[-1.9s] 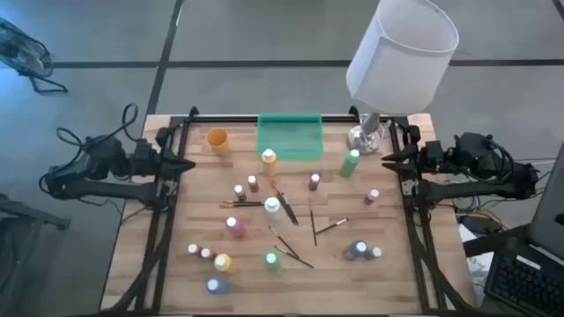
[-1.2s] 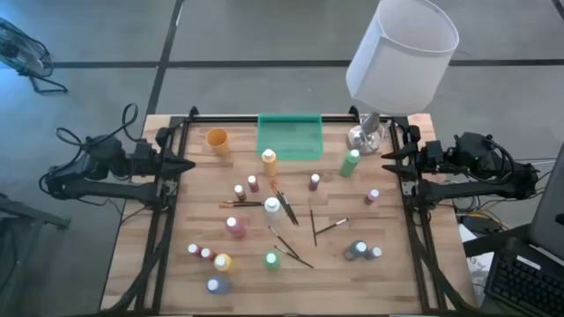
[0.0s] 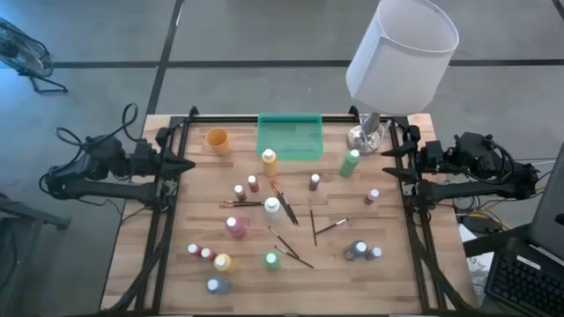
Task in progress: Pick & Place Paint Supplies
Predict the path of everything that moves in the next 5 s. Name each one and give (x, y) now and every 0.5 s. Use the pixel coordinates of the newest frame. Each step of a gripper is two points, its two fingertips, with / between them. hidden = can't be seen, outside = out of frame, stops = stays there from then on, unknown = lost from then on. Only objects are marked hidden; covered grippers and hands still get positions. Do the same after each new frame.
robot's left gripper: (207, 166)/(207, 167) (207, 166)/(207, 167) (207, 166)/(207, 167) (207, 166)/(207, 167) (207, 163)/(207, 164) (208, 163)/(207, 164) (208, 163)/(208, 164) (210, 163)/(210, 165) (217, 162)/(217, 163) (222, 161)/(222, 163) (225, 163)/(225, 164)
robot's right gripper: (381, 169)/(380, 155) (381, 168)/(380, 156) (381, 166)/(380, 157) (378, 167)/(378, 161) (375, 166)/(374, 159) (357, 167)/(361, 155) (357, 162)/(367, 149) (360, 164)/(370, 151) (356, 162)/(368, 148) stops

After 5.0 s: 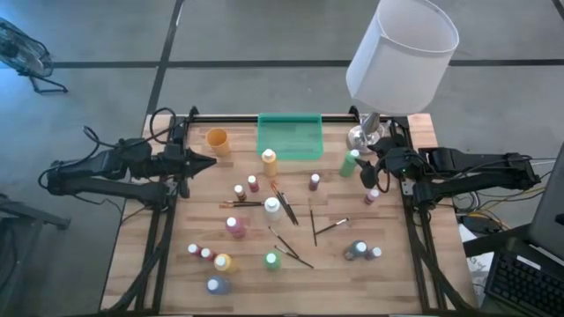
light green paint bottle: (350, 164) (350, 164) (350, 164) (350, 164) (350, 164) (349, 164) (348, 164) (348, 163) (347, 163) (347, 160) (344, 151)
robot's right gripper: (355, 159)/(366, 147) (354, 154)/(369, 142) (350, 158)/(364, 148) (349, 157)/(364, 149) (347, 157)/(363, 149) (346, 156)/(358, 151) (348, 157)/(355, 154) (349, 157)/(354, 154) (349, 156)/(355, 153) (348, 152)/(353, 149) (345, 145)/(350, 142)

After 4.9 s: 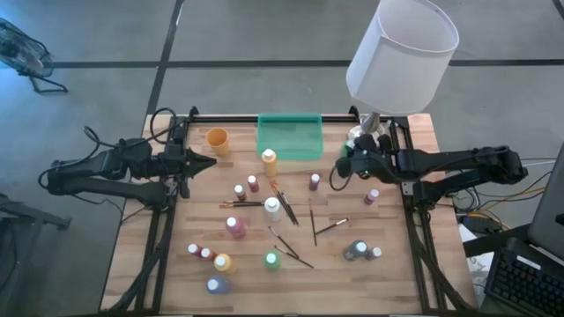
light green paint bottle: (345, 153) (337, 144) (316, 143) (309, 138) (310, 131) (312, 123) (311, 122) stops
robot's right gripper: (346, 146)/(351, 143) (338, 140)/(344, 137) (316, 136)/(322, 132) (305, 130)/(311, 127) (310, 119)/(315, 117) (311, 113)/(317, 111) (311, 113)/(316, 112) (313, 112)/(318, 111) (312, 108)/(317, 106) (310, 110)/(316, 108) (307, 110)/(316, 107)

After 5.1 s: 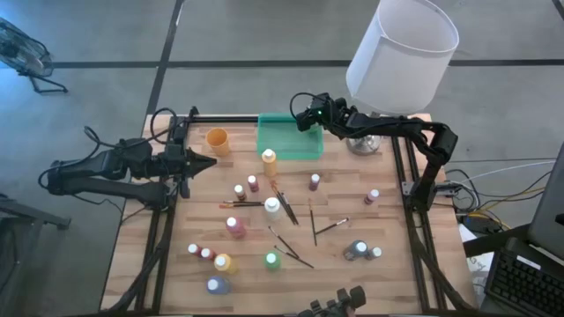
robot's right gripper: (306, 110)/(317, 107) (306, 108)/(319, 102) (305, 105)/(316, 99) (292, 112)/(301, 105) (276, 140)/(283, 128) (286, 160)/(290, 148) (314, 184)/(315, 174) (344, 233)/(343, 229) (379, 252)/(379, 249) (383, 256)/(384, 246) (373, 255)/(375, 241)

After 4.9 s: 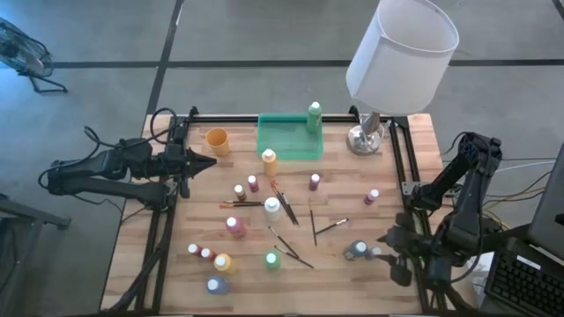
dark green paint bottle: (355, 250) (355, 250) (355, 250) (355, 250) (355, 249) (354, 249) (352, 253) (329, 211) (310, 168) (308, 144) (299, 133)
robot's right gripper: (375, 255)/(377, 241) (367, 256)/(368, 240) (360, 256)/(362, 239) (357, 254)/(359, 239) (356, 250)/(358, 239) (356, 248)/(357, 241) (352, 249)/(353, 242) (327, 210)/(330, 203) (311, 165)/(315, 159) (311, 139)/(316, 135) (297, 129)/(302, 125)

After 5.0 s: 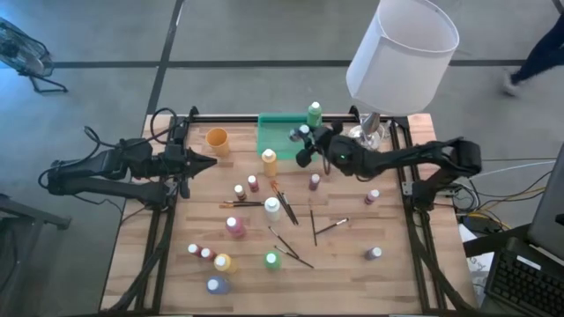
dark green paint bottle: (299, 133) (293, 126) (300, 120) stops
robot's right gripper: (297, 129)/(302, 125) (293, 118)/(298, 115) (299, 112)/(304, 109) (299, 112)/(303, 109) (295, 110)/(299, 106) (296, 109)/(301, 106) (295, 110)/(303, 104) (293, 105)/(301, 99) (293, 136)/(296, 131) (317, 172)/(317, 172) (361, 172)/(361, 172)

